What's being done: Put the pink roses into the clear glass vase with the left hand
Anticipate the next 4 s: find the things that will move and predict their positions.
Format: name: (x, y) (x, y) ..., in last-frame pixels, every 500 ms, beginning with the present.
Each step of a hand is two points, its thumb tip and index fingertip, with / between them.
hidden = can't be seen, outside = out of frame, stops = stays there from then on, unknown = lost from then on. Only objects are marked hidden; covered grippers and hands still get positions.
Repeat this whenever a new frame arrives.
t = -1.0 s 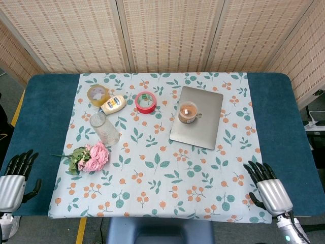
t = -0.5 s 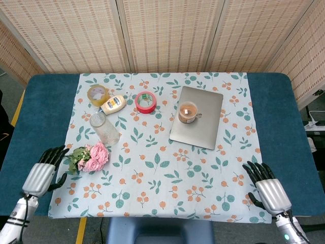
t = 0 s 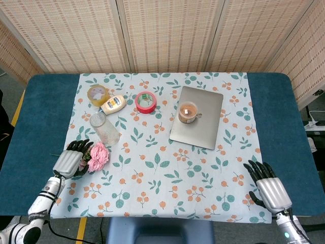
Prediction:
pink rose bouquet: (87, 158) (87, 159) (83, 155) (67, 135) (62, 93) (77, 92) (90, 104) (91, 112) (85, 115)
left robot hand: (87, 166)/(93, 142) (89, 164)/(94, 149) (83, 158)/(84, 150) (66, 144)/(63, 136) (65, 106)/(61, 99) (78, 103)/(75, 96) (90, 119)/(84, 105) (91, 134)/(79, 108) (84, 136)/(69, 110)

